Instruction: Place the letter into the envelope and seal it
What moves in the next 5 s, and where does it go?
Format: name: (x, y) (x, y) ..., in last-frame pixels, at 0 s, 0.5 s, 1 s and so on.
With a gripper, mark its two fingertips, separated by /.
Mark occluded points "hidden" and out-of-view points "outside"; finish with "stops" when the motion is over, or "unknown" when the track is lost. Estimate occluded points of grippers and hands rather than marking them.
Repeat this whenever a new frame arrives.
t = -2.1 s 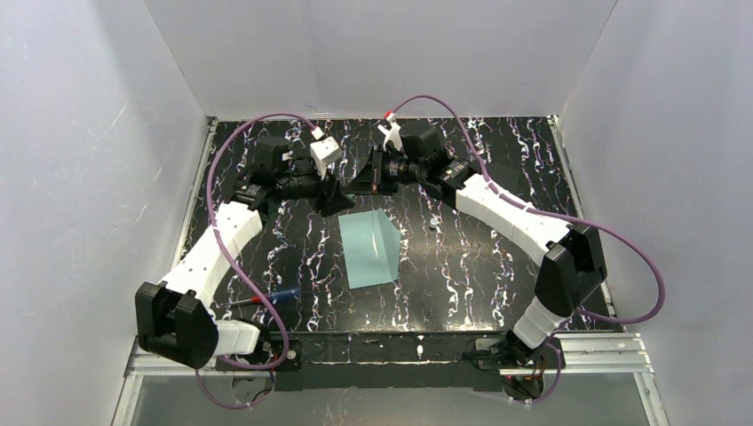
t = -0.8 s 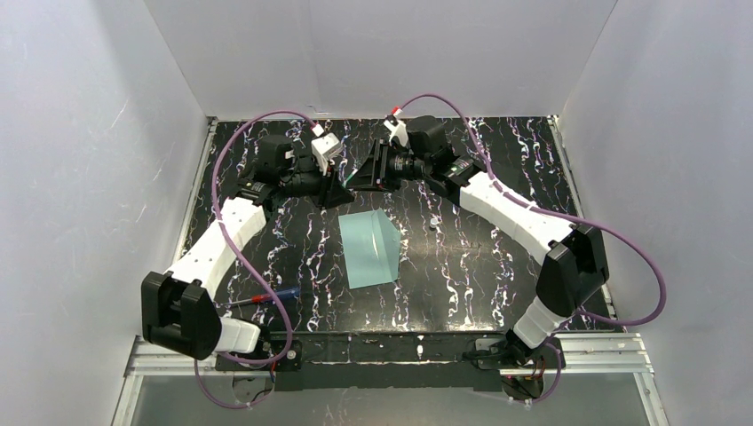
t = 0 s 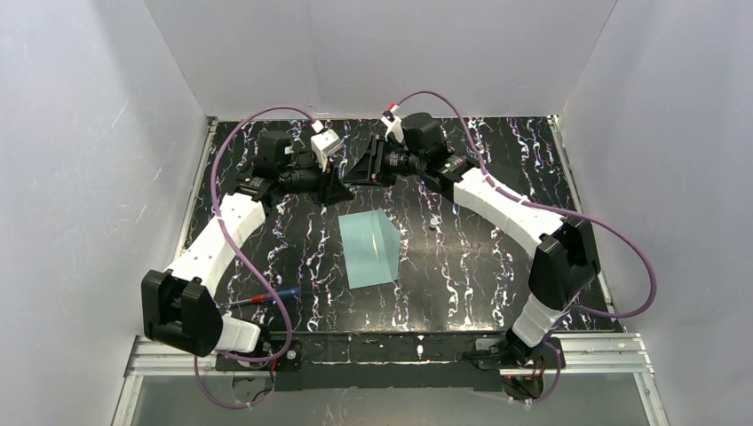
green and white glue stick: (348, 184) (355, 180) (374, 172) hidden hidden hidden hidden hidden hidden hidden hidden
robot's left gripper: (352, 192)/(354, 195) (345, 180)/(358, 193) (310, 178)/(338, 187) (338, 218)/(343, 216) (355, 221)/(356, 221) (354, 228)/(354, 228) (353, 228)/(353, 228) (354, 228)/(354, 228) (354, 228)/(354, 228) (356, 226)/(356, 226) (359, 223)/(359, 223)
robot's right gripper: (343, 179)/(349, 182) (345, 178)/(350, 180) (375, 171)/(381, 171) (373, 238)/(381, 236) (365, 236)/(372, 233) (363, 248)/(370, 244) (367, 252)/(374, 249) (369, 248)/(376, 246) (369, 241)/(376, 239) (377, 255)/(384, 252) (370, 242)/(376, 239)

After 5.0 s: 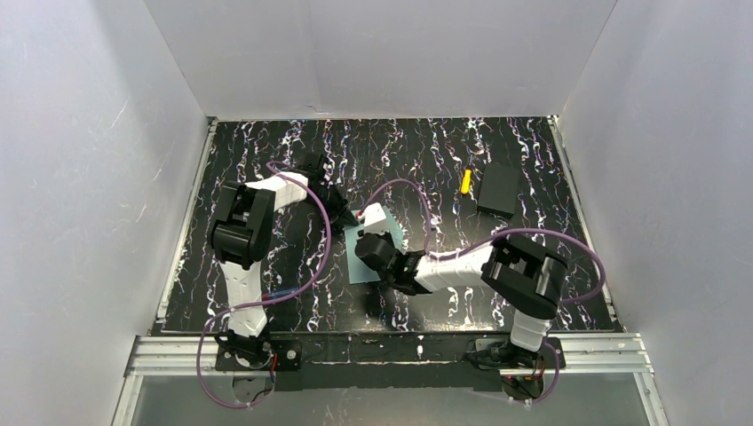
robot's left gripper: (359, 223)/(359, 223) (359, 223)/(359, 223) (359, 223)/(359, 223) (359, 223)/(359, 223) (359, 223)/(359, 223) (359, 223)/(359, 223) (351, 219)/(361, 212) (335, 235)/(354, 224) (335, 248)/(351, 239) (339, 247)/(346, 243) (341, 249)/(346, 247)
robot's right gripper: (370, 243)/(377, 241) (368, 239)/(375, 237) (368, 250)/(375, 248) (367, 235)/(374, 233) (368, 242)/(375, 241) (375, 254)/(382, 252) (418, 215)/(425, 216) (443, 242)/(448, 246) (432, 236)/(440, 248) (439, 219)/(443, 223) (415, 232)/(416, 233)

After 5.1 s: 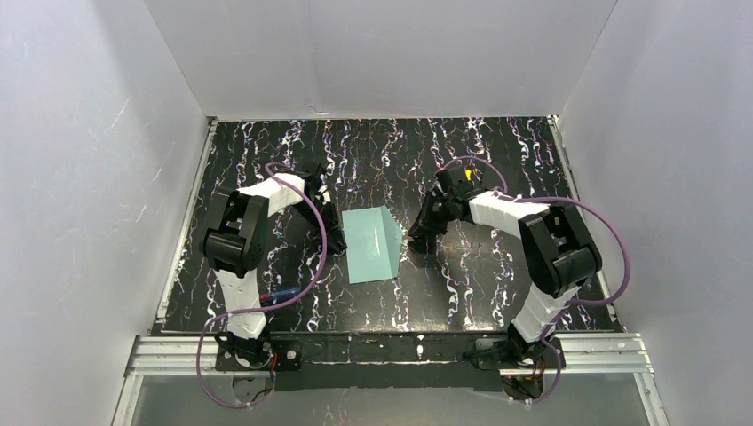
robot's left gripper: (342, 250)/(347, 247) (344, 250)/(347, 248) (346, 250)/(348, 249) (350, 233)/(350, 233) (359, 232)/(359, 232) stops
robot's right gripper: (410, 233)/(410, 233) (388, 238)/(388, 238) (370, 238)/(370, 238) (367, 243)/(371, 241) (368, 241)/(370, 240) (365, 242)/(367, 240) (361, 237)/(363, 235) (360, 240)/(364, 238) (364, 241)/(364, 241) (366, 245)/(366, 245) (370, 249)/(370, 249)

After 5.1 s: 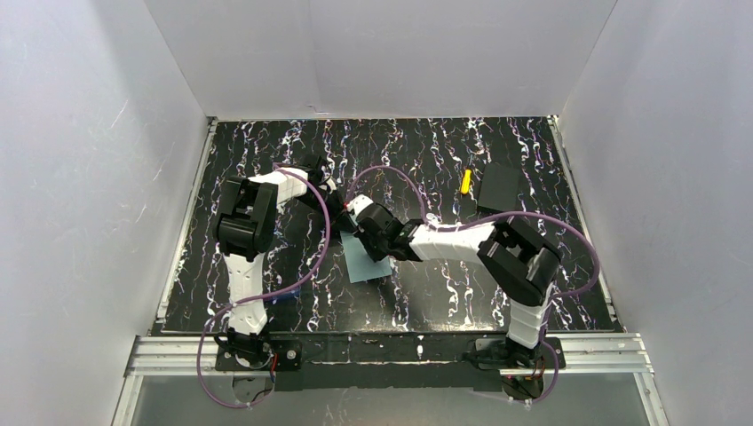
green and white glue stick: hidden hidden (425, 229) (428, 233) (432, 237) (431, 237) (408, 217) (375, 195) (361, 191) (357, 191) (353, 192)
robot's left gripper: (358, 233)/(358, 233) (355, 231)/(355, 231) (328, 199)/(343, 192) (317, 211)/(337, 204) (318, 211)/(337, 203) (318, 212)/(337, 204) (326, 207)/(350, 196) (361, 197)/(369, 187) (368, 185)/(369, 183) (363, 190)/(364, 191) (357, 193)/(359, 194)
robot's right gripper: (372, 252)/(372, 252) (380, 253)/(383, 251) (414, 194)/(437, 199) (423, 216)/(441, 225) (427, 229)/(443, 237) (438, 226)/(442, 228) (425, 213)/(428, 215) (364, 175)/(367, 176) (357, 168)/(360, 169) (353, 166)/(368, 168) (350, 172)/(360, 173)

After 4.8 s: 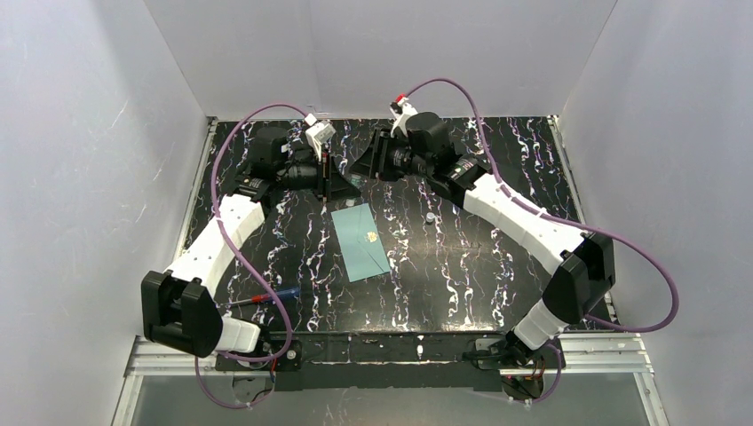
green and white glue stick: (353, 192) (352, 193) (353, 191) (355, 192) (351, 178) (345, 174) (347, 177) (349, 180) (352, 178) (351, 173) (347, 174)
robot's left gripper: (358, 190)/(360, 191) (358, 192)/(360, 193) (358, 187)/(360, 188) (364, 190)/(364, 191) (354, 172)/(357, 173) (350, 173)/(353, 174) (350, 175)/(352, 176) (350, 176)/(353, 176) (362, 180)/(362, 182) (355, 170)/(357, 172) (351, 171)/(354, 173)
robot's right gripper: (351, 168)/(363, 169) (349, 173)/(356, 174) (349, 175)/(355, 176) (359, 174)/(361, 173) (352, 142)/(374, 147) (342, 151)/(358, 157) (341, 155)/(347, 157) (345, 160)/(346, 160) (355, 164)/(356, 163) (340, 147)/(354, 150) (341, 153)/(347, 154)

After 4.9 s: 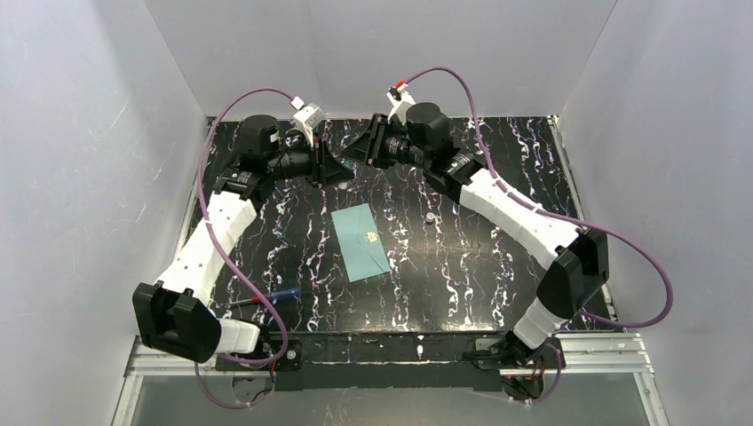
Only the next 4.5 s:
green and white glue stick: (346, 173) (352, 177) (353, 176) (351, 175) (349, 177) (348, 162) (342, 147) (342, 143) stops
robot's left gripper: (351, 171)/(353, 173) (359, 176)/(360, 177) (360, 175)/(360, 176) (355, 173)/(357, 174) (356, 174)/(357, 175) (360, 177)/(360, 179) (347, 147)/(349, 145) (348, 148)/(349, 144) (351, 141)/(351, 137) (351, 142)/(351, 137)
robot's right gripper: (341, 153)/(347, 154) (342, 158)/(344, 155) (338, 159)/(339, 151) (344, 151)/(345, 151) (342, 155)/(344, 154) (340, 160)/(346, 152) (343, 163)/(367, 155) (342, 155)/(361, 148) (344, 149)/(352, 146) (344, 149)/(355, 145)

